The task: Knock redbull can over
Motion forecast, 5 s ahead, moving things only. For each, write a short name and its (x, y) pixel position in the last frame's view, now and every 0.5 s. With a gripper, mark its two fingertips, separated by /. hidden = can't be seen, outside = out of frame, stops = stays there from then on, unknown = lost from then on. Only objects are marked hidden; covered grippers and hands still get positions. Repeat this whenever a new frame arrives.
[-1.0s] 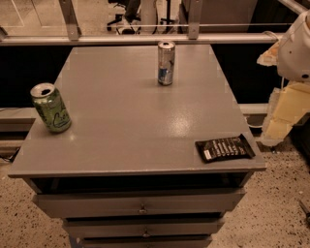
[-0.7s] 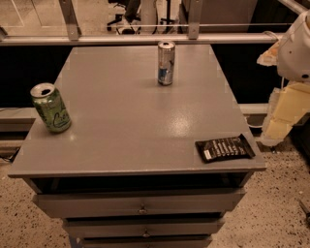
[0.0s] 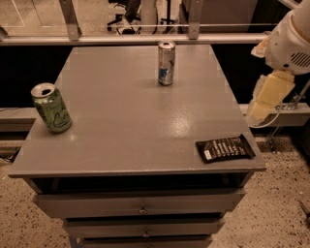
silver and blue Red Bull can: (166, 63) (166, 63) (166, 63) (166, 63) (166, 63) (166, 63) (166, 63) (166, 64) (166, 64) (156, 70) (148, 82)
robot gripper with yellow fingers: (251, 122)/(252, 52) (232, 108)/(241, 48) (218, 99)/(232, 46) (207, 93)/(224, 45) (188, 80)/(208, 38) (169, 74)/(190, 35) (156, 76)/(178, 40) (150, 77)/(171, 42) (150, 77)/(170, 42) (152, 79)/(166, 41) (154, 80)/(165, 41)

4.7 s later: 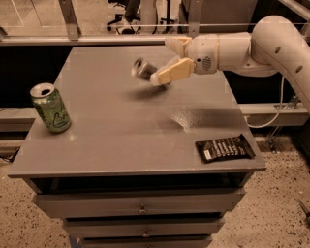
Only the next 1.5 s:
silver and blue Red Bull can: (151, 74) (147, 87) (145, 90) (145, 89)
robot gripper with yellow fingers: (153, 80)/(165, 41) (154, 80)/(166, 41) (169, 77)/(184, 41) (183, 74)/(202, 42)

